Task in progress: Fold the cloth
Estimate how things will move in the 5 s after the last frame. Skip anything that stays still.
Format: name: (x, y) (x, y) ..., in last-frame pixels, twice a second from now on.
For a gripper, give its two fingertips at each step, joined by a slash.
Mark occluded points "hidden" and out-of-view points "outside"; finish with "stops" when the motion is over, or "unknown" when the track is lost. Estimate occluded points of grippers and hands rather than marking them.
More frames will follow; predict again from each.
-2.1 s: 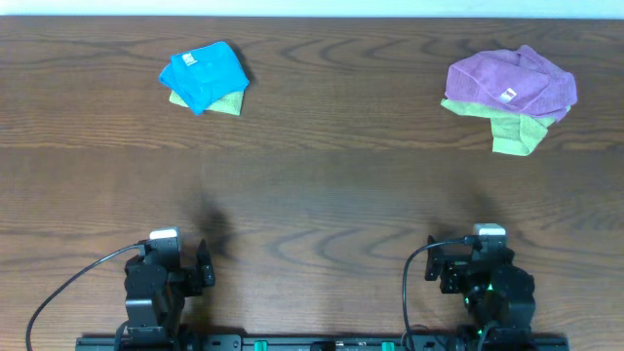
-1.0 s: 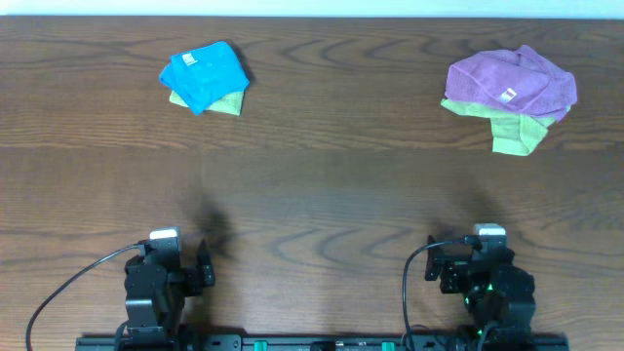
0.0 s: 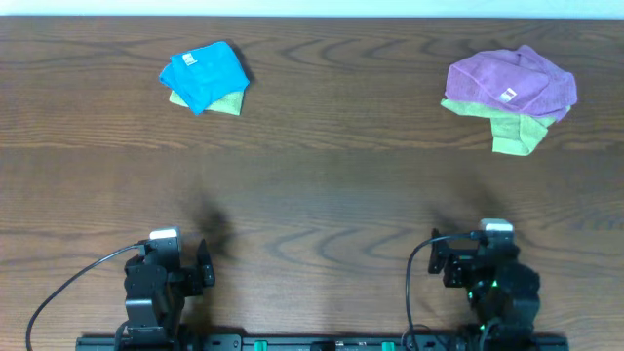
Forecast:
purple cloth with white tag: (512, 83) (512, 83) (512, 83) (512, 83) (512, 83) (512, 83) (511, 83) (510, 82) (500, 91) (429, 108) (350, 142)
robot's right gripper: (436, 230)/(486, 232) (489, 165)/(546, 180) (536, 82)/(593, 106) (531, 64)/(580, 85) (538, 65)/(578, 88) (522, 77)/(551, 99) (526, 83)/(534, 90) (522, 84)/(522, 84) (506, 55)/(506, 55) (409, 65)/(409, 65) (339, 110)/(339, 110)

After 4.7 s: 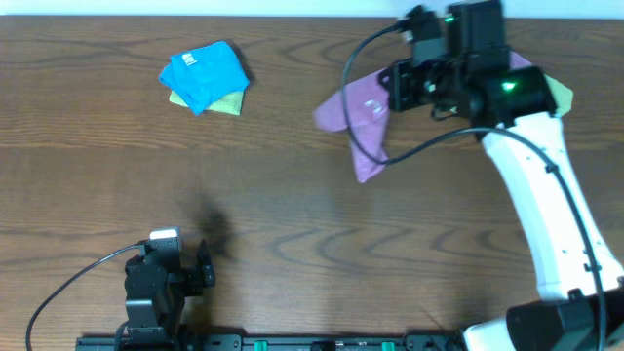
purple cloth with white tag: (369, 116) (337, 159) (332, 146) (326, 134) (322, 124) stops
robot's left gripper: (160, 246)/(207, 242) (159, 246)/(207, 242) (159, 246)/(207, 242) (159, 246)/(207, 242) (159, 237)/(207, 234) (157, 190)/(208, 188) (210, 150)/(248, 146) (249, 152)/(276, 138) (266, 148)/(294, 135) (275, 145)/(289, 140) (264, 152)/(288, 143)
robot's right gripper: (373, 81)/(373, 81) (323, 143)/(323, 143) (323, 116)/(323, 116) (315, 73)/(354, 63) (358, 85)/(401, 87) (361, 140)/(389, 149) (377, 162)/(399, 170) (387, 187)/(406, 199) stops

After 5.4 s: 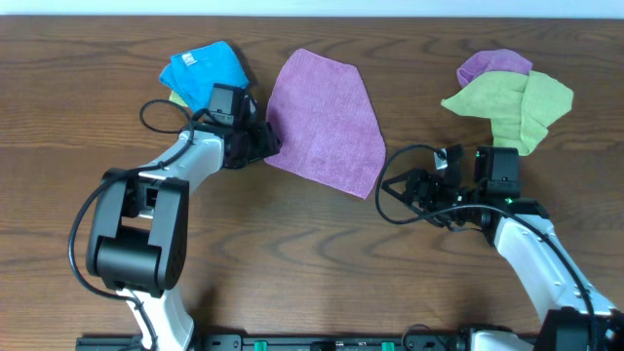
purple cloth with white tag: (322, 124) (325, 125) (319, 130) (317, 132) (320, 130) (327, 124) (340, 108) (338, 74) (336, 79) (325, 101) (319, 105)
robot's left gripper: (265, 150)/(284, 143) (276, 152)/(277, 152) (270, 165)/(270, 165) (271, 170)/(272, 170) (271, 171)/(272, 171) (268, 133)/(268, 133) (266, 82)/(266, 82) (272, 43)/(273, 43) (273, 72)/(274, 72) (262, 115)/(262, 115) (259, 94)/(260, 94)
robot's right gripper: (384, 184)/(404, 200) (378, 186)/(401, 202) (363, 186)/(387, 202) (354, 170)/(373, 184) (362, 186)/(362, 186) (379, 139)/(379, 139) (389, 84)/(389, 84) (392, 36)/(392, 36) (388, 59)/(388, 59) (374, 116)/(374, 116) (373, 90)/(373, 90)

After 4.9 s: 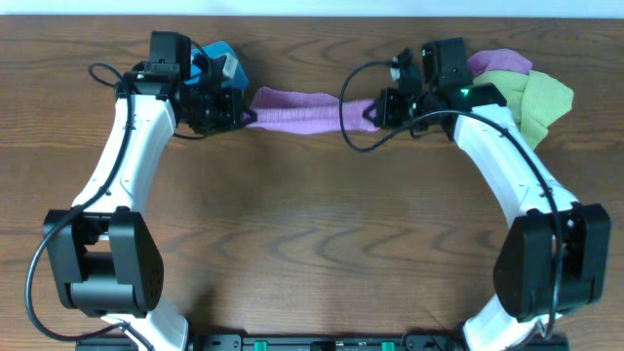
purple cloth with white tag: (314, 112) (331, 85) (341, 78) (329, 110) (308, 135) (311, 170) (319, 190) (327, 209) stops
robot's left gripper: (256, 113)/(257, 113) (274, 54)/(274, 54) (279, 86)/(280, 86) (260, 109)/(260, 108) (256, 148)/(257, 148) (252, 176)/(253, 176) (256, 219)/(257, 219) (256, 243)/(257, 242) (255, 252)/(261, 250) (257, 264)/(275, 253) (276, 258)/(293, 244)
robot's right gripper: (367, 110)/(367, 110) (396, 32)/(396, 32) (397, 68)/(397, 68) (375, 104)/(375, 104) (366, 164)/(366, 164) (363, 221)/(363, 221) (371, 242)/(371, 242) (383, 261)/(383, 261) (384, 252)/(384, 252) stops

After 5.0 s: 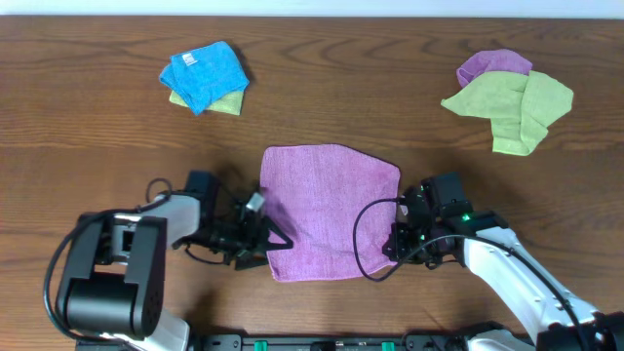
purple cloth with white tag: (329, 214) (333, 210) (333, 200) (331, 178) (327, 174) (326, 169) stops
robot's left gripper: (279, 258)/(295, 245) (300, 261)/(300, 260) (295, 231)/(296, 230) (276, 183)/(276, 182) (269, 165)/(270, 165) (266, 163)/(266, 162) (256, 165)/(267, 157) (242, 151)/(258, 138) (274, 133)/(274, 133) (284, 160)/(285, 160) (278, 167)/(279, 167)
robot's right gripper: (384, 250)/(384, 250) (384, 250)/(384, 250) (384, 236)/(384, 236) (387, 193)/(387, 193) (381, 171)/(381, 171) (375, 151)/(375, 151) (370, 155)/(381, 157) (367, 155)/(396, 160) (379, 174)/(416, 184) (379, 172)/(409, 194) (372, 170)/(397, 194)

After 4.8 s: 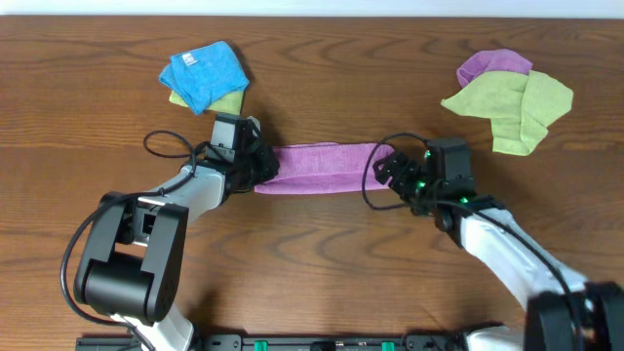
purple cloth with white tag: (326, 169) (324, 169) (322, 167) (320, 159) (310, 160) (297, 163) (289, 168) (284, 173) (269, 175) (268, 180) (268, 181)
robot's left gripper: (281, 164)/(281, 164) (278, 167)/(279, 167) (278, 169)/(278, 169) (278, 169)/(278, 169) (278, 165)/(279, 164) (278, 165)/(279, 165) (268, 156)/(268, 156) (237, 136)/(238, 135) (233, 135)/(234, 134) (219, 132)/(221, 131) (199, 154)/(214, 146)
robot's right gripper: (376, 165)/(402, 188) (371, 164)/(393, 186) (366, 157)/(373, 163) (366, 139)/(366, 139) (330, 147)/(330, 147) (294, 148)/(294, 148) (284, 166)/(284, 166) (272, 178)/(278, 176) (240, 180)/(255, 175) (242, 159)/(258, 153) (258, 173)/(281, 165)

